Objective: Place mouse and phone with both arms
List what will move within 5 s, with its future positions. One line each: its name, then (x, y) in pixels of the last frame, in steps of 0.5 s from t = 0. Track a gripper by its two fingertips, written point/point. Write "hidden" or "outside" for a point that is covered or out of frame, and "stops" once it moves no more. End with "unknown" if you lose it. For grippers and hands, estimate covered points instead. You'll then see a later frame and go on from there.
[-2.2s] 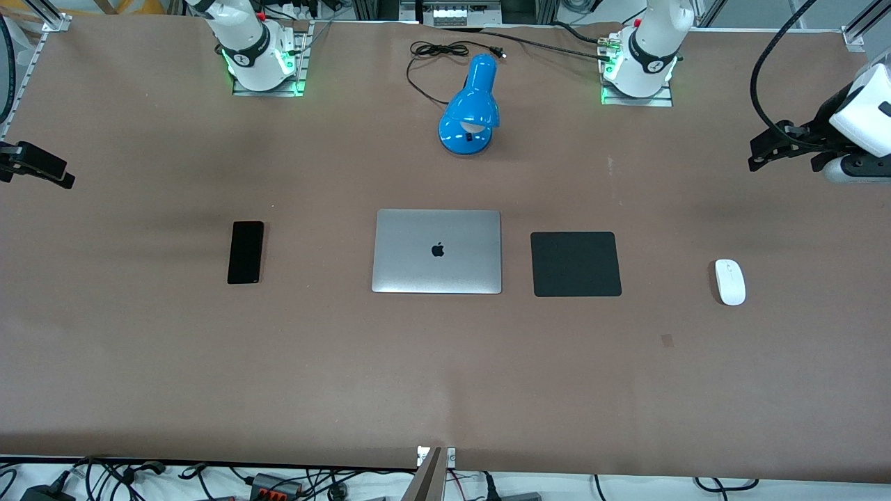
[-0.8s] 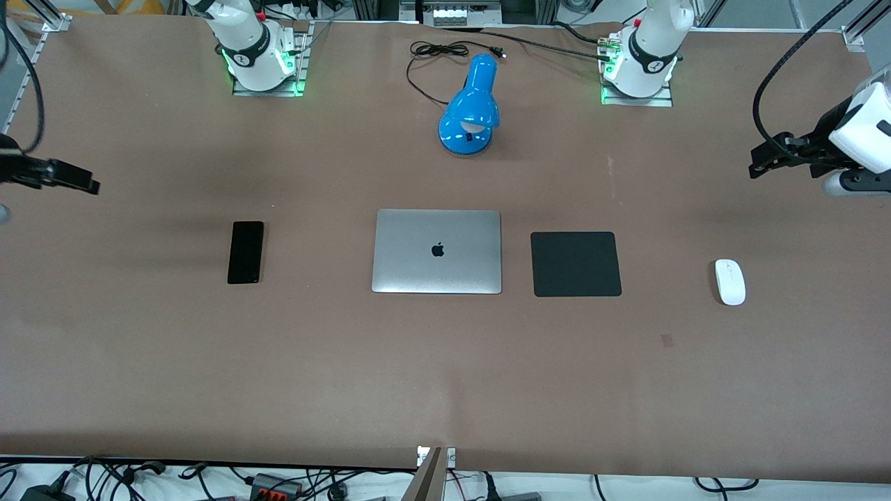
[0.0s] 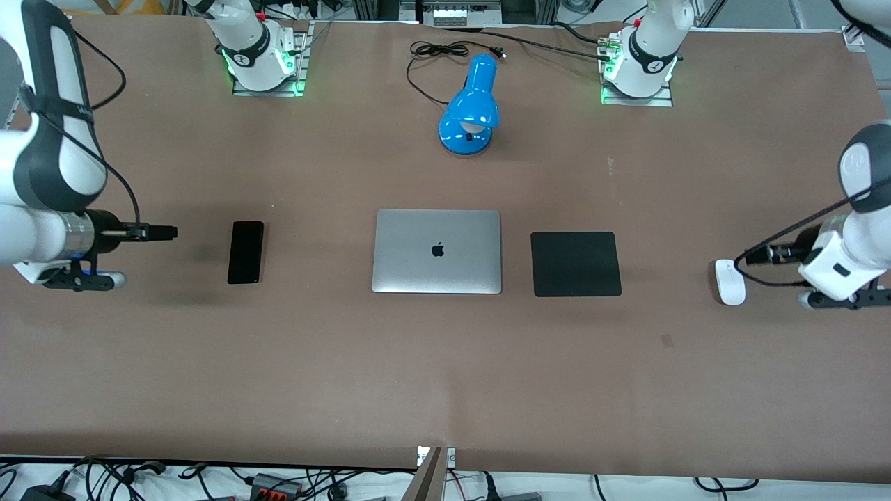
white computer mouse: (729, 281) (729, 281) (729, 281) (729, 281) (729, 281) (730, 283) (721, 274) (647, 264) (589, 263) (584, 265) (582, 266)
robot's left gripper: (749, 261)/(797, 259) (732, 289)/(773, 287) (722, 287)/(760, 286) (715, 286)/(751, 286) (713, 286)/(741, 285) (718, 290)/(743, 290) (720, 277)/(747, 278) (624, 266)/(651, 266) (575, 271)/(599, 270) (570, 269)/(593, 267) (566, 269)/(597, 267)
robot's right gripper: (135, 231)/(175, 232) (150, 247)/(188, 249) (185, 254)/(221, 254) (212, 250)/(246, 251) (224, 247)/(257, 248) (226, 245)/(259, 246) (225, 244)/(259, 245) (227, 245)/(261, 246) (229, 245)/(261, 246) (232, 245)/(260, 246) (236, 249)/(264, 249)

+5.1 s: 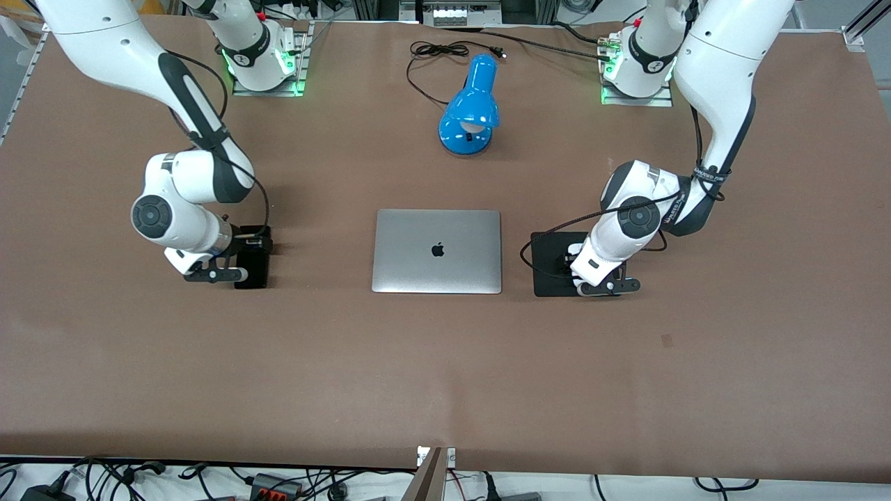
black smartphone: (253, 257) (282, 257) (313, 253) (325, 254) (332, 256) stops
robot's left gripper: (565, 269)/(598, 266) (573, 267)/(610, 264) (623, 251)/(667, 250) (686, 206)/(739, 203) (740, 207)/(794, 204) (753, 170)/(811, 171) (740, 172)/(796, 171) (743, 172)/(799, 170) (736, 171)/(791, 170) stops
robot's right gripper: (239, 250)/(267, 250) (273, 250)/(303, 249) (299, 245)/(328, 246) (311, 245)/(340, 245) (319, 248)/(347, 249) (285, 258)/(321, 263) (158, 242)/(198, 250) (69, 209)/(110, 220) (24, 182)/(72, 192) (36, 183)/(89, 187) (38, 179)/(91, 184)

